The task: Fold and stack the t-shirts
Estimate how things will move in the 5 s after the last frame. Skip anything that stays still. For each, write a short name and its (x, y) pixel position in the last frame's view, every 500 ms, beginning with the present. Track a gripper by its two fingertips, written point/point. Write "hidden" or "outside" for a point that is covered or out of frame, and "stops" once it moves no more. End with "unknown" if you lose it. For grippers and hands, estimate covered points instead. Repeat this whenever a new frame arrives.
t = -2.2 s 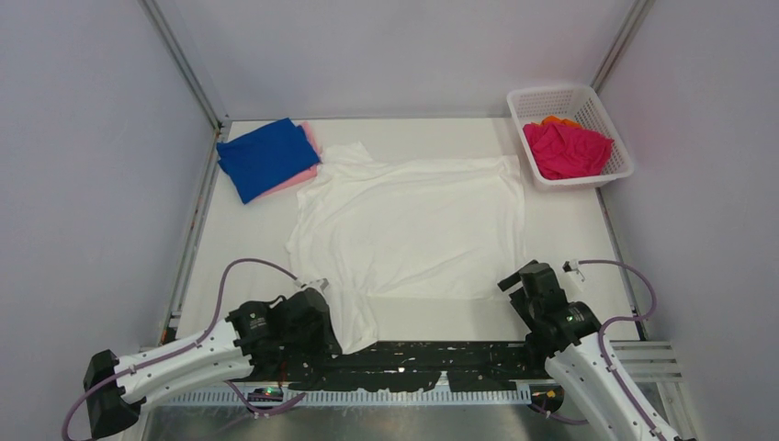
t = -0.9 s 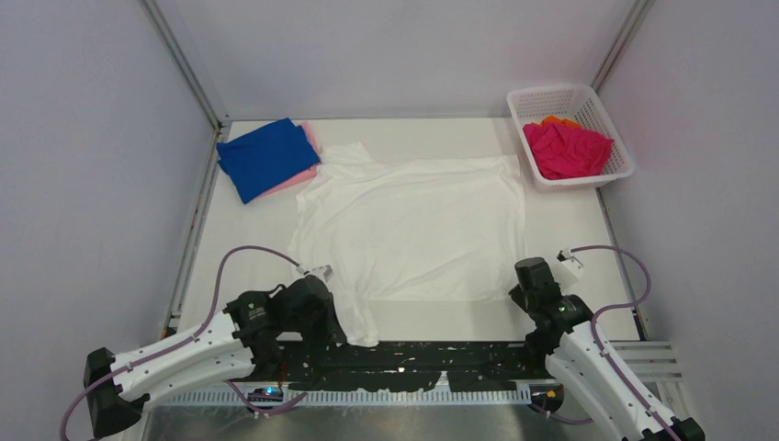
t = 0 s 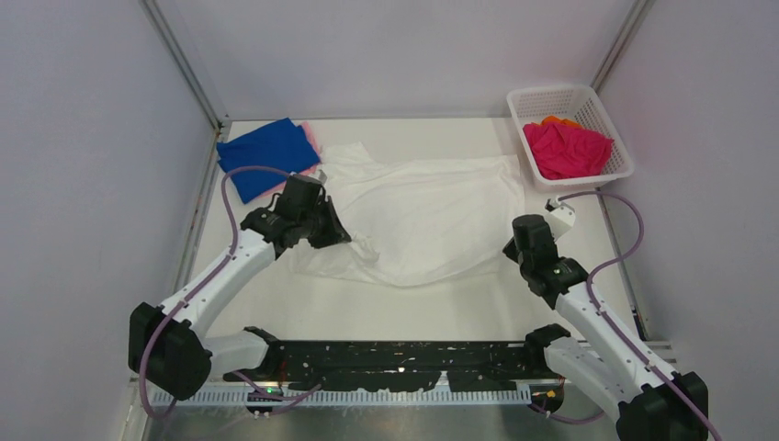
white t-shirt: (404, 219) (405, 207) (405, 206) (405, 206) (405, 206) (404, 230) (403, 254) (404, 270) stops
robot's left gripper: (347, 238)/(348, 238) (339, 200)/(340, 200) (337, 170)/(347, 167) (323, 192)/(353, 181) (331, 234)/(359, 221) (326, 263)/(355, 252) (324, 287)/(354, 276) (327, 316)/(359, 306) (325, 314)/(358, 304) (313, 313)/(348, 307) (317, 240)/(350, 227)
robot's right gripper: (514, 240)/(515, 241) (518, 221)/(519, 221) (516, 200)/(520, 203) (486, 187)/(517, 202) (453, 223)/(483, 231) (454, 251)/(485, 259) (453, 285)/(486, 291) (466, 291)/(500, 296) (468, 295)/(502, 301) (471, 301)/(506, 307) (465, 238)/(499, 245)

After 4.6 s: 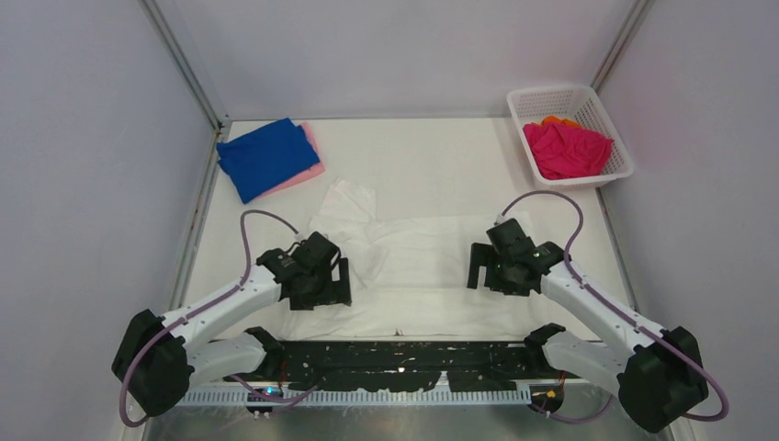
robot's left gripper: (313, 306)/(348, 301) (321, 204)/(353, 191) (338, 172)/(368, 164) (339, 188)/(366, 182) (345, 196)/(356, 194) (350, 196)/(350, 196) (351, 192)/(352, 192) (352, 205)/(353, 205) (350, 214)/(351, 213) (348, 219)/(348, 219) (338, 241)/(338, 241)
robot's right gripper: (469, 285)/(503, 291) (468, 227)/(499, 237) (474, 222)/(505, 233) (479, 222)/(511, 232) (483, 222)/(514, 232) (489, 222)/(523, 233) (503, 198)/(535, 211) (504, 206)/(533, 216) (518, 219)/(524, 221) (518, 216)/(522, 217) (520, 232)/(524, 233)

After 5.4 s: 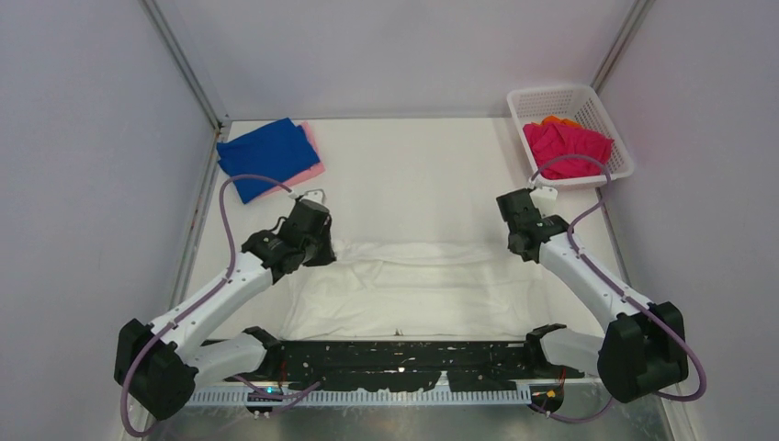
white t-shirt: (414, 290) (413, 292) (412, 293) (411, 294) (411, 294) (411, 294) (411, 290) (416, 263) (415, 244) (400, 247) (411, 254)
robot's left gripper: (331, 254)/(332, 254) (328, 278)/(329, 278) (310, 310)/(344, 309) (324, 264)/(359, 264) (343, 300)/(374, 305) (339, 313)/(369, 323) (341, 282)/(370, 270) (353, 222)/(379, 204) (356, 177)/(379, 161) (377, 165)/(395, 143) (418, 159)/(434, 137)
robot's right gripper: (527, 247)/(531, 248) (526, 255)/(532, 257) (516, 270)/(554, 283) (506, 239)/(541, 253) (504, 242)/(539, 254) (501, 241)/(536, 252) (464, 254)/(495, 259) (454, 259)/(484, 264) (442, 254)/(469, 259) (404, 292)/(428, 286) (408, 279)/(436, 271)

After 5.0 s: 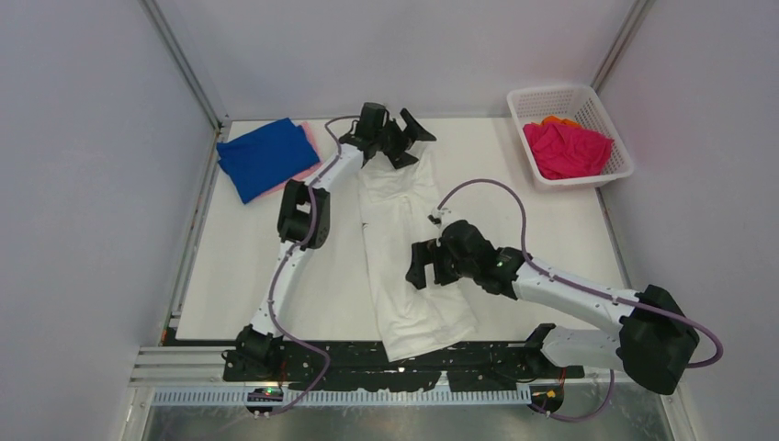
white t-shirt: (411, 255) (411, 255) (411, 254) (414, 244) (421, 222) (421, 221) (420, 220) (420, 220) (419, 222) (419, 225) (417, 232)
robot's left gripper: (418, 158)/(434, 137) (344, 137)/(373, 126) (312, 245)/(343, 232) (323, 249)/(353, 238) (332, 252)/(362, 243) (351, 273)/(381, 270) (363, 299)/(385, 299) (379, 303)/(387, 303) (382, 312)/(383, 312) (379, 316)/(380, 316) (371, 329)/(372, 329)
robot's right gripper: (408, 278)/(437, 269) (405, 199)/(437, 196) (364, 186)/(390, 184) (383, 165)/(406, 174) (396, 142)/(414, 154) (395, 144)/(415, 152) (429, 184)/(456, 185) (459, 252)/(489, 258) (447, 304)/(473, 306) (447, 318)/(462, 319) (457, 330)/(459, 330)

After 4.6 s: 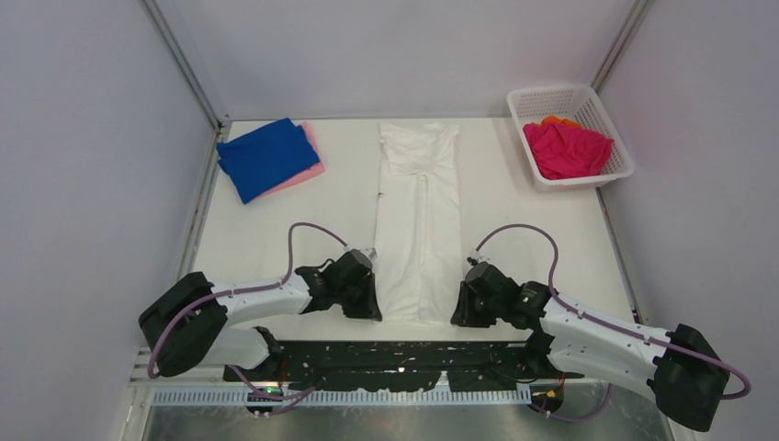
white t-shirt: (419, 225) (416, 234) (413, 233) (413, 215) (413, 202) stops
robot's left gripper: (379, 317)/(380, 317) (369, 334)/(370, 334) (381, 312)/(382, 312) (383, 256)/(384, 256) (384, 208)/(384, 208) (381, 197)/(386, 195) (357, 174)/(385, 163) (341, 246)/(372, 237) (346, 253)/(376, 245) (354, 262)/(376, 257) (364, 255)/(375, 252)
robot's right gripper: (452, 322)/(459, 323) (453, 332)/(455, 332) (446, 318)/(447, 318) (441, 255)/(442, 255) (443, 214)/(444, 215) (442, 201)/(444, 202) (443, 175)/(468, 189) (415, 211)/(440, 214) (407, 174)/(432, 179) (437, 195)/(465, 201) (447, 242)/(474, 249)

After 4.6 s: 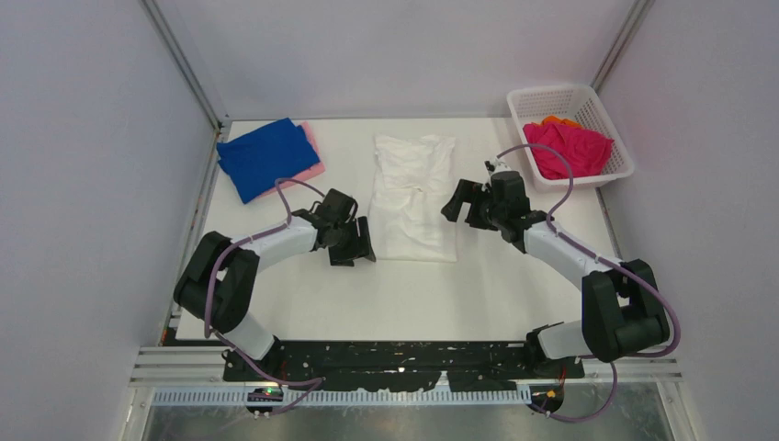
white t-shirt: (413, 199) (413, 199) (413, 199) (410, 207) (405, 231) (402, 241) (405, 229) (405, 222) stops
robot's left gripper: (354, 263)/(374, 258) (370, 255)/(375, 254) (375, 256)/(376, 255) (374, 257)/(375, 256) (357, 296)/(357, 296) (355, 273)/(356, 273) (358, 213)/(358, 213) (367, 181)/(367, 181) (366, 181)/(378, 178) (369, 178)/(397, 170) (377, 190)/(404, 181)
robot's right gripper: (443, 211)/(470, 217) (445, 244)/(473, 251) (444, 261)/(465, 264) (446, 258)/(448, 258) (440, 298)/(441, 297) (443, 276)/(444, 276) (450, 220)/(452, 220) (451, 192)/(452, 192) (445, 186)/(457, 191) (434, 179)/(456, 189) (421, 185)/(438, 198)

